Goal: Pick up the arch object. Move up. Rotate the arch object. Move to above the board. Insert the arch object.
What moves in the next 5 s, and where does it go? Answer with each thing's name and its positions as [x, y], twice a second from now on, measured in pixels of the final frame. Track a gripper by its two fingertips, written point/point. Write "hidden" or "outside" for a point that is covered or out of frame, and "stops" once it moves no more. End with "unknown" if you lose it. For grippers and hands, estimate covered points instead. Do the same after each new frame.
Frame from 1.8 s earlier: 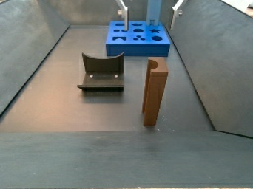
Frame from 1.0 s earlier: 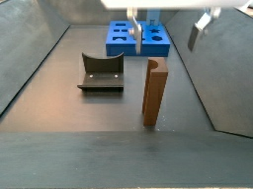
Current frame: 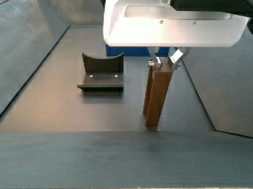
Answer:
brown arch block: [158, 92] [157, 90] [161, 80] [164, 65] [162, 36] [161, 20] [161, 25] [160, 40] [158, 53] [157, 55] [157, 55]
gripper: [152, 78]/[171, 78] [152, 77]/[170, 77] [154, 76]/[173, 76] [158, 48]/[179, 48] [159, 17]/[177, 18] outside outside [155, 26]/[170, 26] [153, 42]/[166, 42] [153, 42]/[166, 42] [147, 42]/[172, 42]

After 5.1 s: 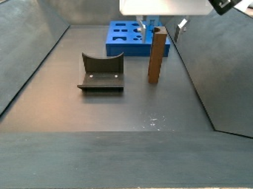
brown arch block: [157, 55] [157, 55] [157, 55] [157, 55] [157, 55] [157, 55] [157, 55] [157, 55] [158, 48] [161, 32] [164, 20]
gripper: [144, 42]/[175, 41] [146, 20]/[180, 21] [147, 16]/[182, 20] [149, 15]/[181, 22] [153, 14]/[178, 23] [157, 13]/[172, 24] [161, 15]/[169, 27] [158, 34]/[164, 48] [159, 38]/[161, 44] [164, 19]/[166, 24] outside

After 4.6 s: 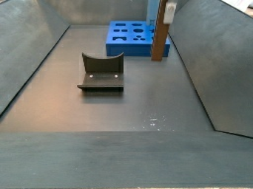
brown arch block: [162, 28] [165, 18] [168, 7] [161, 1] hidden hidden hidden hidden hidden [128, 1] [122, 3]
gripper: [165, 14]/[167, 19] outside outside outside outside outside outside outside outside outside outside

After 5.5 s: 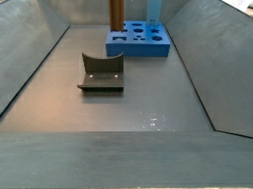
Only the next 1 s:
brown arch block: [116, 8] [118, 14] [125, 26]
blue board with shaped holes: [138, 38] [138, 38] [143, 38]
gripper: outside [112, 6]/[123, 6] [120, 19]/[130, 19]

